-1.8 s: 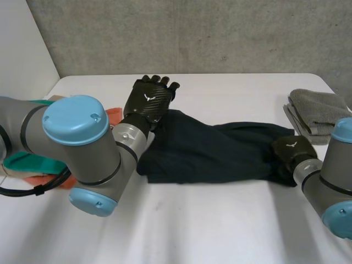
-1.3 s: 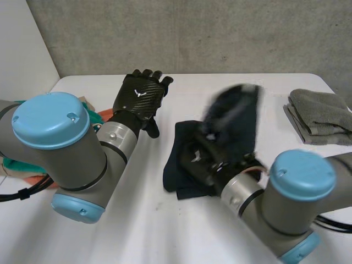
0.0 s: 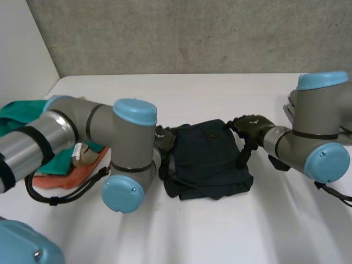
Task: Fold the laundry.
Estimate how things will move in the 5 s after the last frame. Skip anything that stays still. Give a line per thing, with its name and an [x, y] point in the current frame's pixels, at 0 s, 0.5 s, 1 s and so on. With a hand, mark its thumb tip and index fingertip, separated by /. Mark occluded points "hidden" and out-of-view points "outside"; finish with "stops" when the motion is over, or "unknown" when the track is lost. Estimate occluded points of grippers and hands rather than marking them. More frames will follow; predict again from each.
dark navy shorts: [206, 160] [205, 159] [233, 119] [296, 59] [323, 79] [327, 106] stops
green towel: [49, 135] [49, 135] [49, 135] [49, 135] hidden hidden [50, 135] [77, 130] [181, 123] [205, 176] [205, 176]
left robot hand: [163, 177]/[178, 133] [192, 136]/[228, 77] [208, 146]/[257, 80] [203, 131]/[251, 59] [207, 134]/[253, 62] [181, 118]/[222, 54] [62, 50]/[83, 19] [64, 119]/[73, 92] [149, 113]/[160, 80] [146, 156]/[163, 102] [179, 192]/[205, 141]
right robot hand: [240, 167]/[225, 127] [233, 177]/[219, 131] [242, 132]/[238, 101] [315, 61]/[314, 36] outside outside [302, 64]/[296, 21] [261, 149]/[235, 101] [275, 145]/[254, 93] [274, 167]/[255, 116] [272, 199]/[250, 149]

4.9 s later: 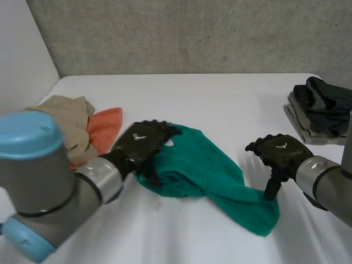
green towel: [205, 176] [197, 168] [184, 144] [161, 104] [135, 84] [140, 79] [175, 50] [190, 100] [205, 150] [195, 97] [186, 44]
left robot hand: [157, 185]/[180, 132] [205, 172]/[227, 133] [196, 114]/[209, 87] [176, 69]/[186, 43] outside [93, 8]/[106, 1] [91, 12]/[102, 2] [113, 92]/[127, 63] [135, 172]/[151, 123] outside outside
right robot hand: [268, 198]/[246, 148] [294, 192]/[274, 141] [270, 171]/[262, 124] [215, 114]/[216, 86] [232, 75]/[222, 49] [237, 88]/[226, 48] [242, 51]/[235, 34] [256, 110]/[239, 79] [271, 170]/[243, 124] outside outside

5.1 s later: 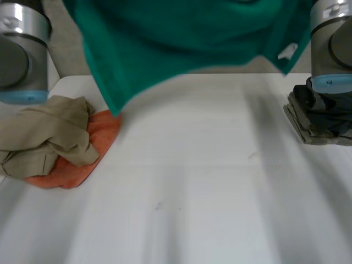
green towel: [184, 33] [185, 67] [186, 101] [187, 135] [205, 118] [219, 70] [205, 78] [197, 128] [198, 129] [202, 145] [206, 141]
left robot hand: outside outside outside [115, 163]/[126, 150] [104, 109]/[112, 95] [95, 66]/[100, 52] [95, 130]/[98, 113] [94, 128]/[98, 111] [92, 137]/[97, 119] [89, 148]/[95, 130] [80, 126]/[87, 109]
right robot hand: outside outside outside [269, 172]/[253, 147] [298, 109]/[284, 86] [320, 59]/[308, 37] [276, 154]/[260, 130] [285, 154]/[270, 126] [296, 153]/[280, 128] [302, 150]/[286, 130] [311, 122]/[298, 103]

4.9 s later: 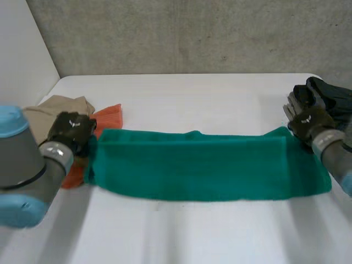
green towel: [208, 166] [198, 41] [188, 132] [199, 158] [196, 153] [192, 147] [190, 144] [194, 147] [197, 151] [195, 153] [189, 155]
left robot hand: [86, 153]/[93, 135] [57, 19]/[62, 4] [83, 158]/[88, 141] [78, 160]/[88, 140] [89, 149]/[99, 119] [100, 139]/[109, 98] [110, 130]/[118, 80] [110, 129]/[120, 76] [111, 127]/[121, 71] [156, 136]/[166, 83] [158, 154]/[163, 105]
right robot hand: [306, 148]/[290, 128] [331, 18]/[329, 1] [300, 163]/[281, 141] [313, 166]/[294, 144] [307, 167]/[291, 141] [301, 168]/[287, 138] [285, 168]/[273, 136] [226, 160]/[215, 135] [168, 151]/[156, 134] [221, 160]/[200, 115] [216, 164]/[198, 123]

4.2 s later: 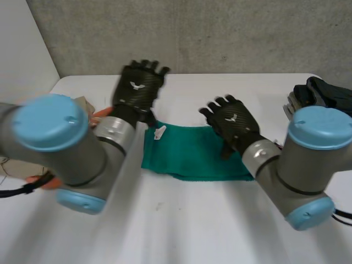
dark navy shorts: [327, 106] [327, 106] [327, 106] [327, 106] [327, 106] [327, 106] [327, 106] [327, 106] [327, 112] [327, 116] [327, 116]
green towel: [198, 152] [193, 154] [187, 155] [182, 157] [181, 157] [178, 152] [193, 126] [286, 53] [329, 88] [328, 97] [328, 98]
left robot hand: [155, 125]/[168, 69] [157, 143]/[165, 91] [159, 161]/[162, 114] [161, 179]/[159, 136] [172, 143]/[197, 89] [176, 131]/[213, 73] [177, 130]/[213, 71] [179, 112]/[214, 46] [189, 120]/[225, 55] [184, 68]/[219, 24] [88, 93]/[107, 55]
right robot hand: [224, 157]/[201, 111] [219, 162]/[199, 118] [214, 166]/[197, 126] [210, 170]/[195, 134] [204, 187]/[183, 145] [195, 181]/[177, 146] [204, 138]/[194, 116] [272, 34]/[264, 14] outside outside [243, 156]/[221, 111]

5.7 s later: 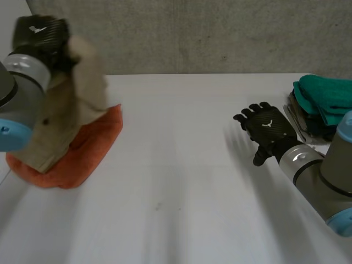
tan shorts: [61, 104] [198, 172] [194, 170] [200, 165] [207, 160] [213, 155] [214, 146] [208, 130] [194, 111] [178, 126] [168, 136]
left robot hand: [67, 67]/[71, 48] [172, 162]/[184, 104] [110, 213]/[127, 158] [129, 181]/[145, 127] [148, 149]/[163, 97] [167, 117]/[181, 66] [153, 110]/[164, 61] [154, 92]/[163, 56] [139, 80]/[146, 53] [126, 144]/[136, 104] [119, 183]/[130, 135]
right robot hand: [257, 164]/[235, 117] [279, 153]/[263, 106] [265, 163]/[245, 116] [268, 155]/[253, 110] [270, 148]/[261, 105] [273, 140]/[268, 100] [248, 104]/[240, 81] [231, 76]/[217, 52] [240, 64]/[226, 38] [237, 124]/[219, 93] [235, 160]/[215, 126]

